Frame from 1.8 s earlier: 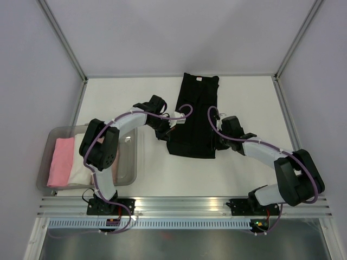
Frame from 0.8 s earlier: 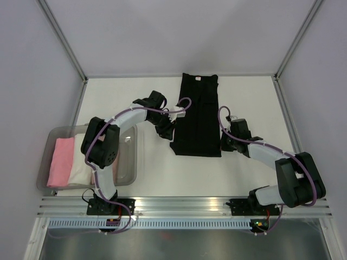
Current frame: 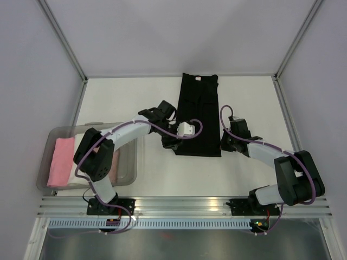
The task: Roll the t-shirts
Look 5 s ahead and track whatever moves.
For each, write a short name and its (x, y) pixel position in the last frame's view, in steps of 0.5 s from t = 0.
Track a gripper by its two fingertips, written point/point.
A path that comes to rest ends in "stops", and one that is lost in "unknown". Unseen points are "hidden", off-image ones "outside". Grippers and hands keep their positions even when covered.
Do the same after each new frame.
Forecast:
black t-shirt: (198, 118) (198, 118) (198, 118) (198, 117) (197, 116) (196, 118) (194, 122) (192, 126) stops
robot's left gripper: (177, 140)/(177, 149) (181, 147)/(178, 157) (180, 149)/(180, 149) (181, 145)/(181, 145) (180, 146)/(180, 146) (178, 145)/(178, 145) (171, 156)/(171, 156) (172, 146)/(172, 146) (171, 143)/(172, 145) (166, 136)/(170, 141) (168, 142)/(170, 145)
robot's right gripper: (218, 147)/(218, 147) (218, 146)/(218, 146) (218, 145)/(219, 145) (215, 137)/(221, 133) (213, 161)/(216, 151) (213, 153)/(213, 153) (210, 164)/(210, 164) (212, 155)/(212, 155) (211, 152)/(213, 149) (215, 139)/(220, 137) (213, 154)/(218, 154)

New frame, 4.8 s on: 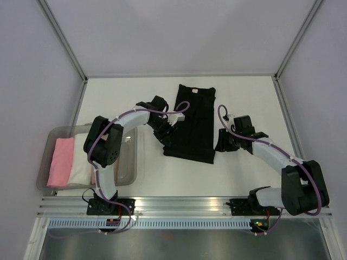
black t-shirt: (192, 126) (192, 125) (192, 125) (192, 124) (191, 124) (191, 124) (191, 124) (191, 124) (191, 124) (189, 128) (189, 133)
robot's left gripper: (167, 142)/(171, 147) (170, 142)/(171, 143) (169, 142)/(172, 145) (169, 142)/(169, 142) (166, 139)/(169, 142) (170, 142)/(170, 152) (171, 144)/(169, 155) (168, 145)/(166, 157) (167, 150)/(167, 150) (162, 159)/(162, 159) (165, 149)/(165, 150)
robot's right gripper: (215, 149)/(221, 148) (212, 152)/(213, 152) (211, 150)/(211, 150) (211, 146)/(211, 146) (209, 147)/(212, 147) (212, 136)/(216, 135) (205, 151)/(210, 144) (205, 163)/(207, 154) (206, 156)/(206, 156) (205, 168)/(205, 168) (207, 156)/(207, 156)

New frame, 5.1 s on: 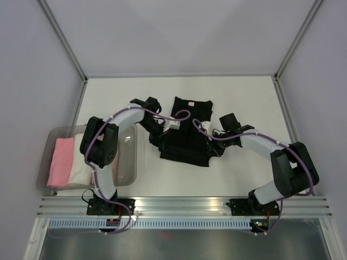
robot's left gripper: (165, 149)/(165, 149) (164, 137)/(165, 142) (159, 140)/(164, 144) (162, 148)/(167, 151) (170, 149)/(170, 149) (167, 145)/(168, 145) (163, 140)/(168, 143) (160, 147)/(166, 151) (165, 151)/(168, 152) stops
robot's right gripper: (207, 155)/(207, 155) (208, 149)/(211, 146) (210, 141)/(215, 140) (207, 152)/(213, 152) (205, 152)/(206, 152) (206, 153)/(206, 153) (205, 150)/(205, 150) (205, 149)/(205, 149) (206, 150)/(206, 150) (206, 149)/(206, 149) (208, 146)/(209, 147)

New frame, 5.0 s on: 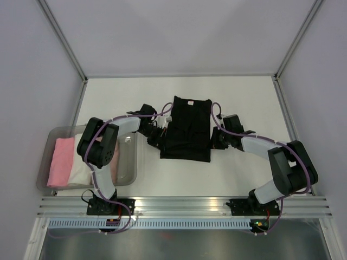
robot's left gripper: (166, 151)/(166, 151) (165, 150)/(167, 150) (162, 145)/(166, 147) (162, 137)/(164, 138) (163, 139)/(163, 139) (159, 130)/(163, 133) (165, 150)/(164, 162) (166, 148)/(165, 156) (166, 151)/(166, 151) stops
robot's right gripper: (208, 147)/(208, 147) (201, 139)/(202, 139) (193, 147)/(193, 147) (194, 146)/(194, 146) (199, 146)/(199, 146) (200, 145)/(200, 145) (200, 144)/(200, 144) (200, 144)/(200, 144) (202, 151)/(207, 142) (203, 165)/(205, 155) (203, 160)/(203, 160)

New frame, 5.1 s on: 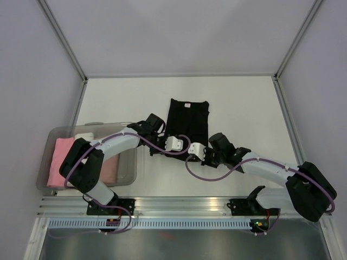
black t-shirt: (186, 131) (183, 139) (182, 138) (182, 136) (182, 136) (182, 136) (183, 133) stops
robot's left gripper: (165, 153)/(165, 153) (161, 158)/(161, 158) (161, 152)/(161, 152) (161, 151)/(161, 151) (161, 150)/(161, 150) (160, 145)/(162, 148) (160, 132)/(160, 142) (164, 151)/(158, 164) (167, 144)/(162, 158) (166, 146)/(164, 153) (166, 147)/(165, 148)
robot's right gripper: (203, 161)/(203, 161) (204, 165)/(204, 165) (203, 154)/(203, 154) (207, 140)/(209, 139) (184, 151)/(184, 151) (183, 152)/(183, 152) (184, 148)/(184, 148) (184, 147)/(184, 147) (184, 147)/(184, 147) (186, 147)/(186, 147) (199, 158)/(201, 150)

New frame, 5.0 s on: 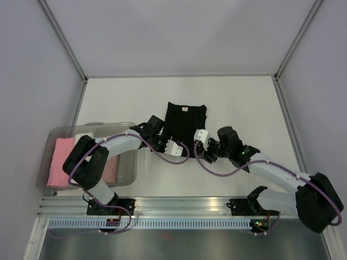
black t-shirt: (184, 132) (183, 132) (176, 132) (174, 142) (172, 144) (171, 142) (171, 142) (170, 142) (169, 140) stops
robot's left gripper: (166, 147)/(165, 148) (166, 147)/(165, 148) (164, 147)/(164, 147) (158, 158)/(157, 159) (157, 155)/(157, 155) (156, 153)/(156, 153) (155, 152)/(155, 153) (154, 149)/(156, 153) (151, 143)/(153, 154) (151, 147)/(151, 148) (150, 145)/(151, 150)
robot's right gripper: (198, 155)/(200, 149) (200, 160)/(202, 150) (200, 150)/(200, 150) (197, 164)/(197, 164) (195, 150)/(196, 149) (196, 149)/(200, 146) (192, 151)/(194, 150) (193, 154)/(193, 154) (188, 146)/(188, 146) (188, 146)/(188, 146) (193, 138)/(197, 136)

